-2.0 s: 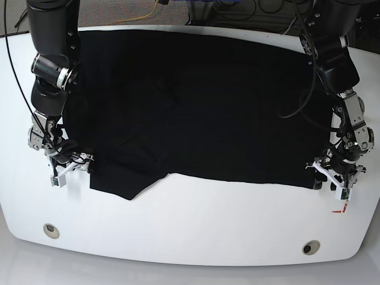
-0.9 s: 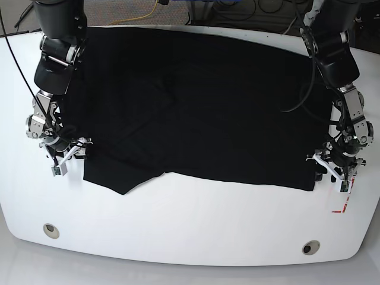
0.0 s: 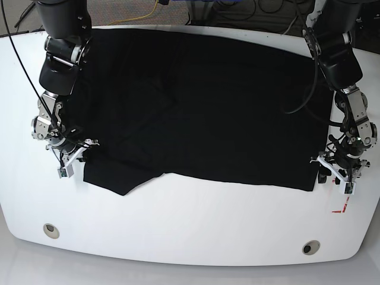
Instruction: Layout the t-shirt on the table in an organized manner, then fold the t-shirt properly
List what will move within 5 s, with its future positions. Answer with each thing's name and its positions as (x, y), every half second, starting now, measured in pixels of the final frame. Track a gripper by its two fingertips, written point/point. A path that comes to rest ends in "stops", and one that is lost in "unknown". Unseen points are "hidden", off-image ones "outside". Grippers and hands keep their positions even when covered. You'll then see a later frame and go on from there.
black t-shirt: (192, 109) (192, 109) (192, 109) (192, 109) (192, 109) (192, 109) (192, 110) (192, 113) (192, 107) (193, 97) (195, 91)
robot's left gripper: (336, 185)/(322, 184) (336, 187)/(318, 189) (330, 187)/(308, 189) (321, 180)/(301, 183) (314, 182)/(293, 183) (305, 182)/(300, 182) (304, 186)/(303, 186) (308, 186)/(307, 186) (308, 172)/(307, 172) (322, 157)/(322, 157) (324, 140)/(323, 140)
robot's right gripper: (87, 160)/(86, 160) (87, 160)/(86, 160) (88, 160)/(86, 160) (88, 160)/(86, 160) (89, 160)/(88, 160) (89, 160)/(88, 160) (87, 160)/(85, 160) (79, 173)/(77, 173) (78, 156)/(77, 157) (75, 141)/(74, 142) (71, 121)/(70, 122)

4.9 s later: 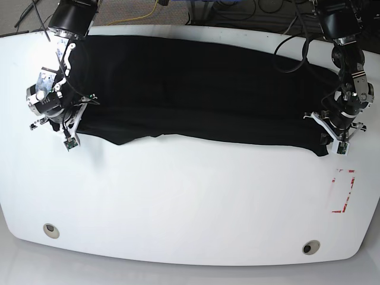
black t-shirt: (195, 92) (195, 85) (196, 78) stops
robot's left gripper: (324, 145)/(323, 144) (326, 121)/(325, 121) (339, 124)/(320, 118) (345, 146)/(325, 140) (338, 154)/(318, 148) (339, 154)/(318, 149) (338, 154)/(318, 148) (338, 154)/(318, 148) (338, 154)/(318, 148) (338, 152)/(318, 147) (336, 144)/(317, 139)
robot's right gripper: (72, 124)/(70, 124) (74, 102)/(73, 102) (89, 89)/(61, 102) (90, 116)/(60, 125) (108, 130)/(83, 133) (135, 135)/(110, 142) (137, 127)/(113, 134) (137, 125)/(124, 129) (129, 136)/(127, 136) (141, 102)/(140, 103) (155, 77)/(153, 78)

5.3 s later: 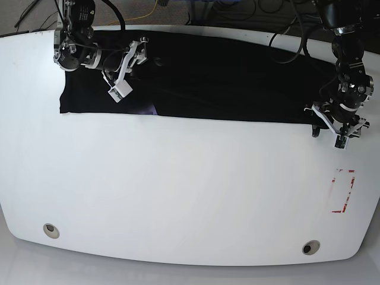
black t-shirt: (197, 77) (197, 77) (197, 77) (197, 77) (197, 77) (196, 86) (194, 100) (191, 106) (188, 106) (189, 107) (191, 108)
robot's left gripper: (336, 144)/(316, 139) (336, 146)/(316, 141) (331, 149)/(310, 141) (315, 126)/(315, 126) (307, 98)/(307, 98) (306, 91)/(306, 91) (294, 105)/(294, 105) (291, 105)/(291, 105) (323, 124)/(304, 117) (342, 130)/(325, 128) (338, 126)/(321, 125)
robot's right gripper: (168, 63)/(151, 75) (156, 77)/(133, 94) (129, 105)/(104, 118) (112, 108)/(111, 108) (126, 88)/(126, 88) (120, 79)/(120, 79) (119, 101)/(118, 101) (110, 110)/(109, 110) (108, 110)/(108, 110) (114, 111)/(114, 111) (118, 112)/(118, 112)

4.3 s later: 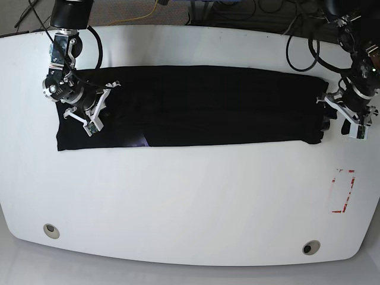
black t-shirt: (189, 106) (190, 107) (191, 108) (192, 109) (192, 109) (191, 109) (188, 109) (175, 110) (163, 110) (157, 110) (156, 111)
robot's left gripper: (342, 134)/(323, 131) (338, 128)/(322, 127) (337, 125)/(314, 124) (333, 115)/(311, 116) (320, 119)/(299, 118) (310, 116)/(304, 116) (300, 119)/(298, 119) (262, 132)/(260, 132) (214, 128)/(212, 127) (186, 125)/(184, 124) (179, 130)/(176, 129)
robot's right gripper: (112, 111)/(112, 111) (117, 112)/(117, 112) (118, 112)/(118, 112) (119, 112)/(118, 112) (119, 112)/(119, 112) (119, 112)/(119, 112) (119, 112)/(119, 112) (121, 112)/(121, 112) (124, 113)/(124, 113) stops

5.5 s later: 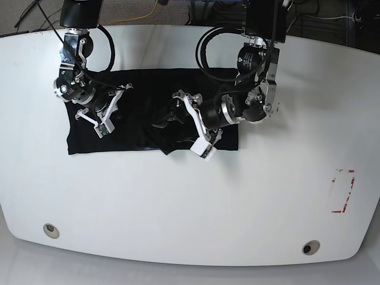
black t-shirt: (154, 110) (153, 110) (153, 110) (153, 109) (152, 108) (152, 107) (152, 107) (153, 107) (155, 106) (157, 107) (164, 108)
robot's left gripper: (170, 139)/(155, 127) (159, 152)/(144, 136) (220, 169)/(203, 155) (218, 137)/(216, 136) (221, 126)/(219, 125) (222, 123)/(220, 122) (222, 120)/(221, 119) stops
robot's right gripper: (125, 113)/(125, 113) (125, 113)/(125, 113) (125, 113)/(125, 113) (124, 113)/(121, 115) (111, 131)/(93, 138) (74, 122)/(46, 120) (70, 117)/(52, 107) (82, 125)/(68, 117) (97, 121)/(82, 116) (94, 120)/(92, 119) (105, 132)/(103, 132)

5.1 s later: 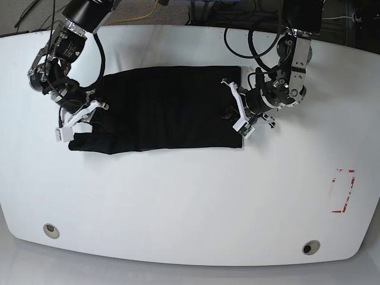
black t-shirt: (165, 109) (181, 110) (190, 111) (198, 112) (201, 112) (206, 113) (210, 116) stops
robot's left gripper: (225, 121)/(223, 119) (224, 121)/(222, 119) (224, 121)/(222, 119) (224, 121)/(222, 119) (224, 121)/(222, 119) (225, 122)/(223, 120) (248, 138)/(246, 137) (273, 155)/(271, 154) (296, 169)/(294, 168) (257, 156)/(255, 154) (207, 105)/(206, 103)
robot's right gripper: (111, 132)/(109, 131) (153, 134)/(151, 134) (191, 135)/(189, 136) (204, 128)/(202, 129) (212, 121)/(203, 124) (240, 121)/(222, 126) (251, 135)/(233, 143) (257, 138)/(239, 149) (224, 152)/(204, 164) (189, 169)/(188, 169) (190, 169)/(189, 170)

